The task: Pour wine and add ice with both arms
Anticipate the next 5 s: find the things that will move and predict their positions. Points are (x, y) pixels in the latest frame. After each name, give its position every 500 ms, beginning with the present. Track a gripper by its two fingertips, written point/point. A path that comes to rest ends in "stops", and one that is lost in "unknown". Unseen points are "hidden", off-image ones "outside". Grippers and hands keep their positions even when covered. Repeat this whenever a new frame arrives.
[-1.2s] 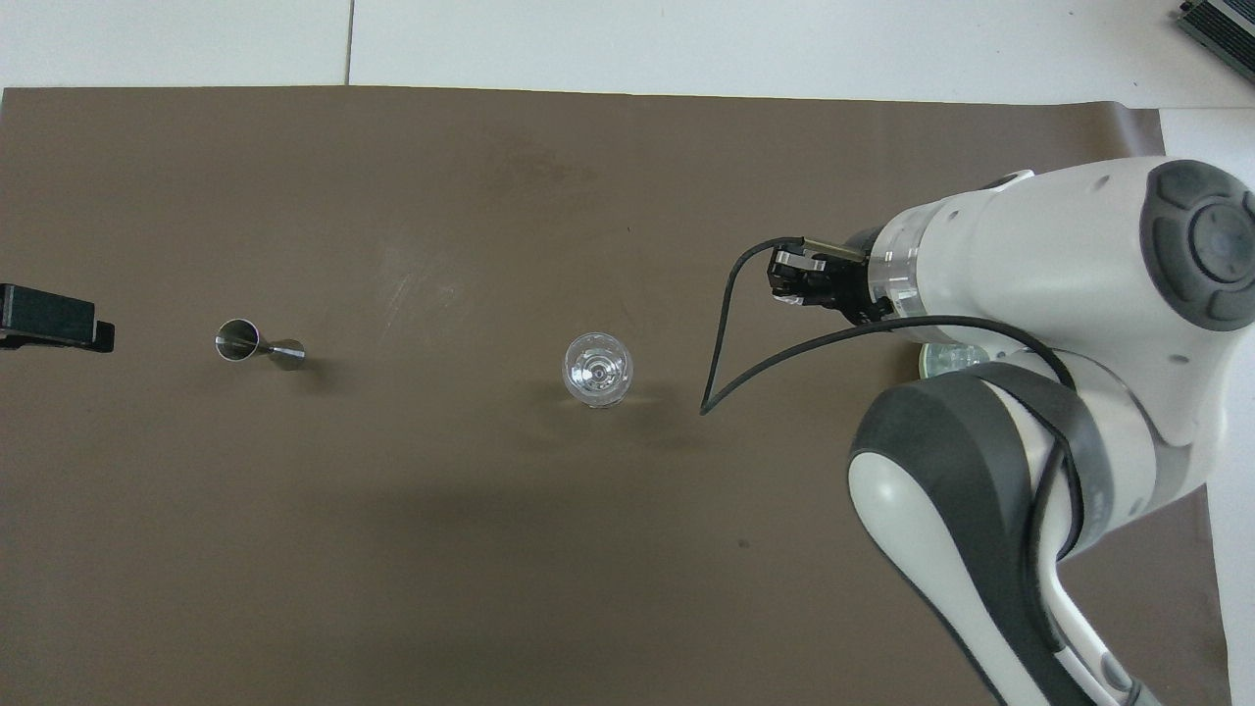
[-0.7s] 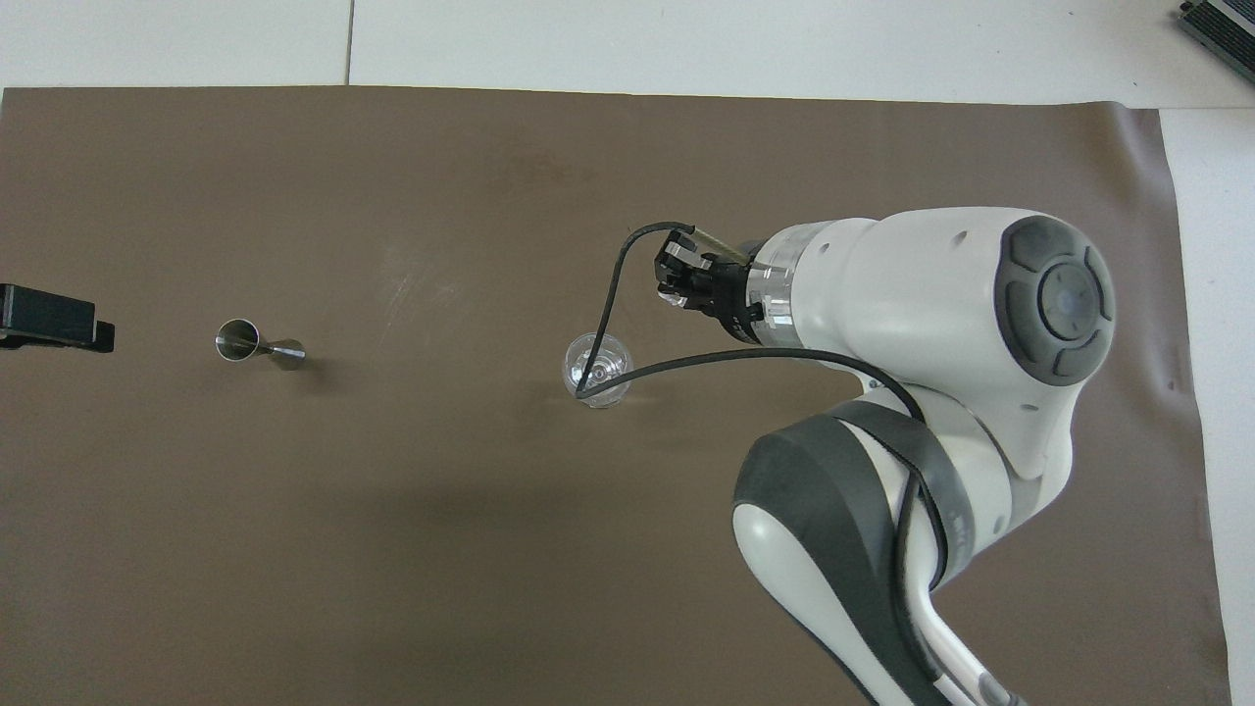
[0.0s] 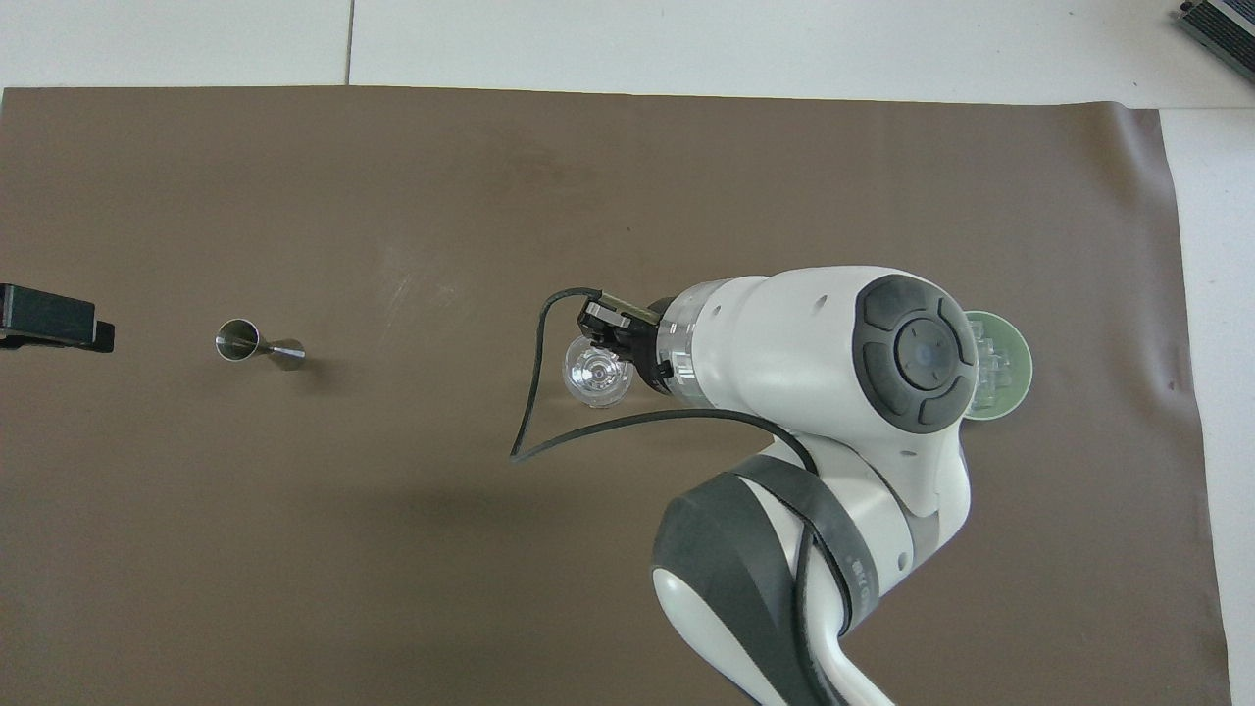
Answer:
robot's right gripper: (620, 349)/(602, 339) (611, 369)/(593, 359) (609, 364)/(591, 354) (609, 364)/(591, 355) (608, 363)/(590, 353) (617, 367)/(580, 348) (618, 369)/(575, 346) (731, 326)/(651, 289) (958, 298)/(870, 270) (1104, 310)/(1003, 293) (1192, 323)/(1082, 308)

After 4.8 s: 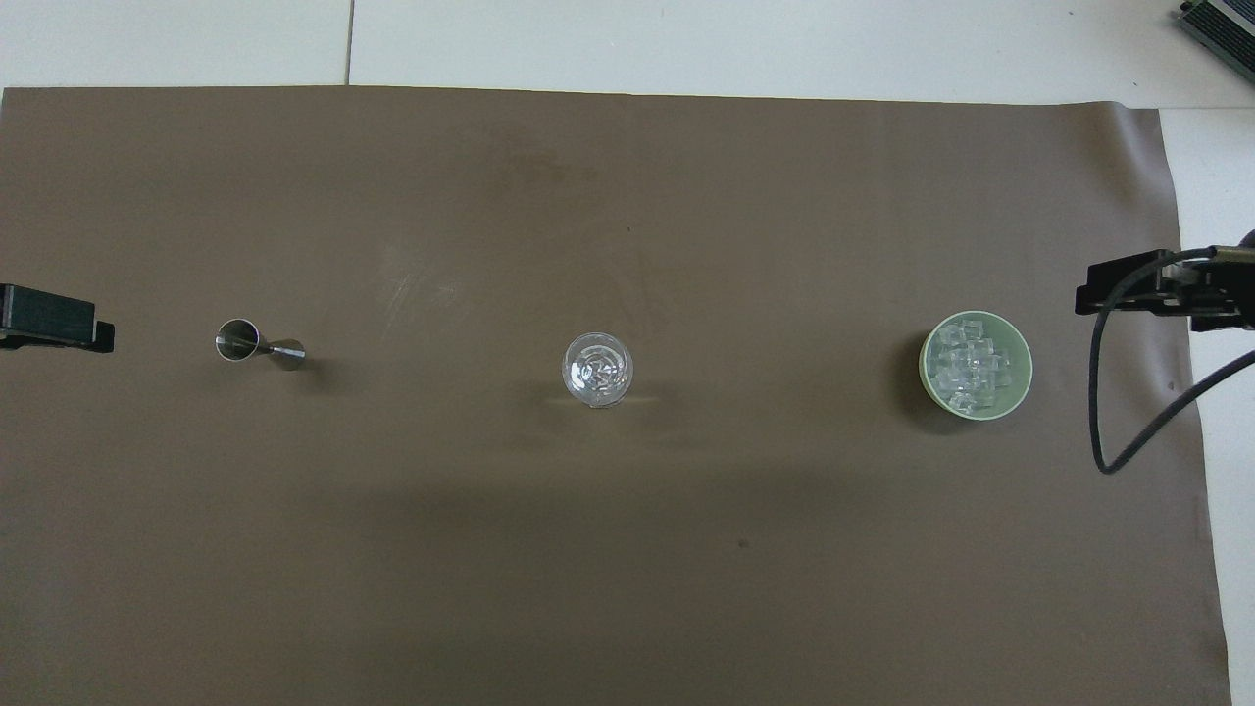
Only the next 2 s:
robot's right gripper: (1194, 316)/(1085, 300) (1179, 331)/(1070, 317) (1178, 329)/(1069, 316) (1181, 335)/(1071, 322) (1200, 338)/(1089, 326)

